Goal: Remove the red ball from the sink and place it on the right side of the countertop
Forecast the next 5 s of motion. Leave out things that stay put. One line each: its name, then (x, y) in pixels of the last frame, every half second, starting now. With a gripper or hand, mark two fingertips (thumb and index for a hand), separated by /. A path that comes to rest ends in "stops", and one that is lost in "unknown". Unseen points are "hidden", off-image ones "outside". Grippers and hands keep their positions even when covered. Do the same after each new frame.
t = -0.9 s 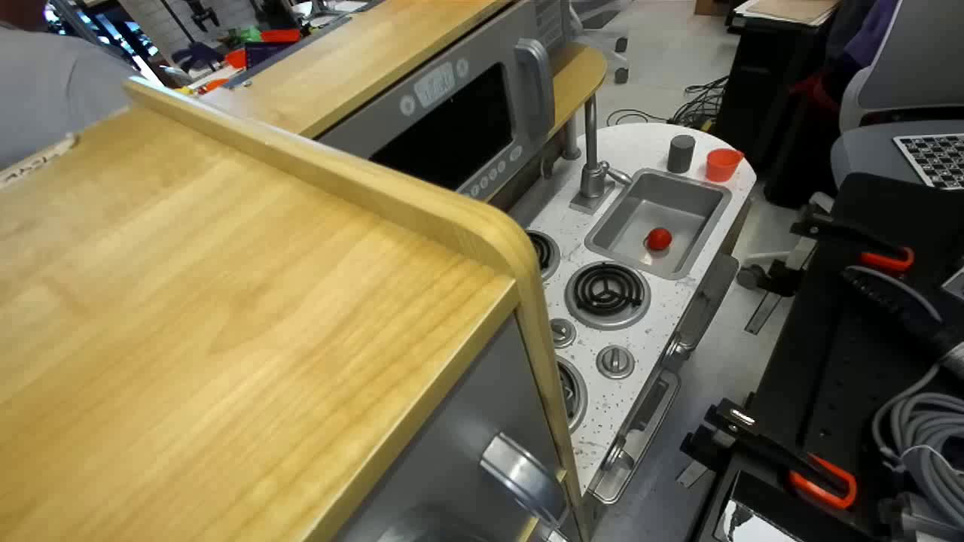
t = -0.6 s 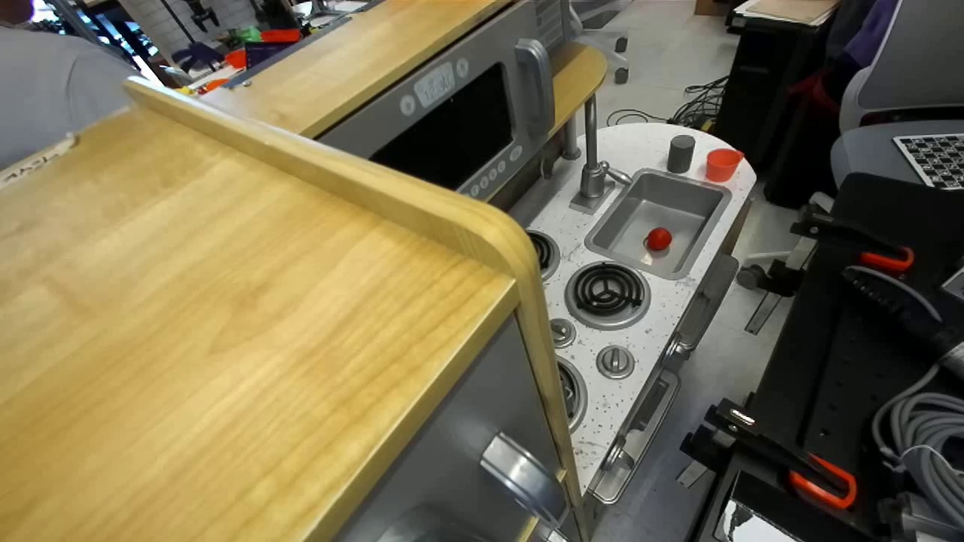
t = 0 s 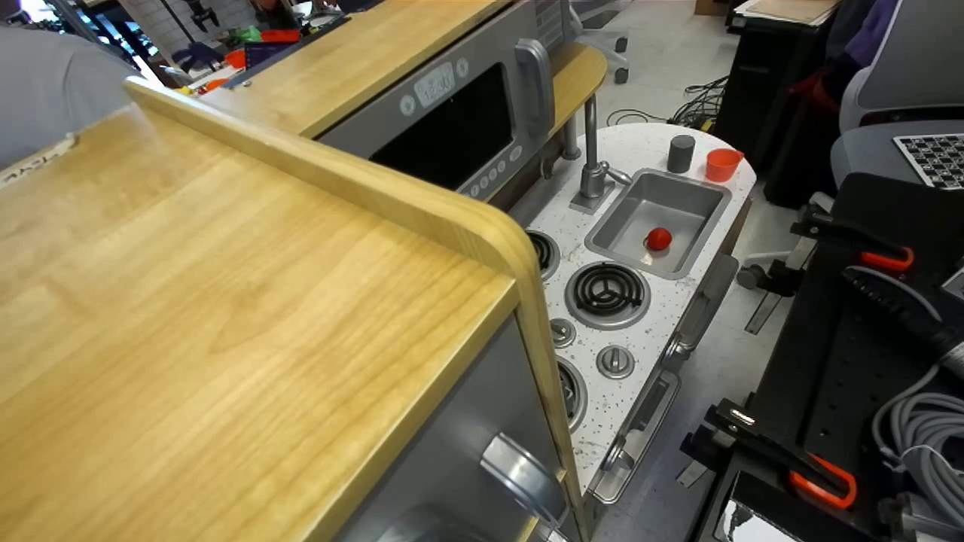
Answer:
human hand: outside outside outside outside (913, 45)/(896, 86) (914, 51)/(897, 92) (915, 57)/(898, 99) (916, 63)/(900, 105) (924, 61)/(908, 103) (932, 59)/(916, 101) outside
gripper: outside outside (921, 67)/(881, 109) (842, 136)/(801, 171) (746, 173)/(713, 205) (685, 195)/(657, 224) (671, 203)/(645, 232) (671, 216)/(645, 245) (673, 230)/(648, 259) (661, 241)/(647, 256) (660, 237)/(647, 252)

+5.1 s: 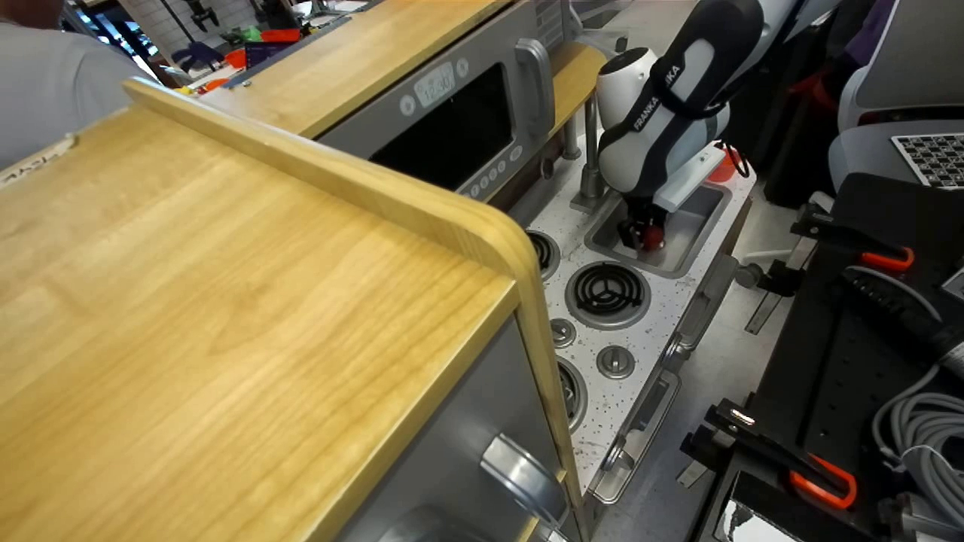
red ball: (652, 236) (662, 201) (681, 160) (701, 119) (723, 93) (724, 113) (718, 122) (714, 134) (711, 146) stops
gripper: (660, 235)/(647, 249) (668, 202)/(654, 216) (694, 171)/(677, 185) (710, 122)/(689, 135) (735, 99)/(709, 107) (738, 120)/(712, 122) (725, 134)/(701, 132) (726, 139)/(703, 136) (721, 154)/(698, 151) (720, 155)/(684, 150) (721, 153)/(676, 147)

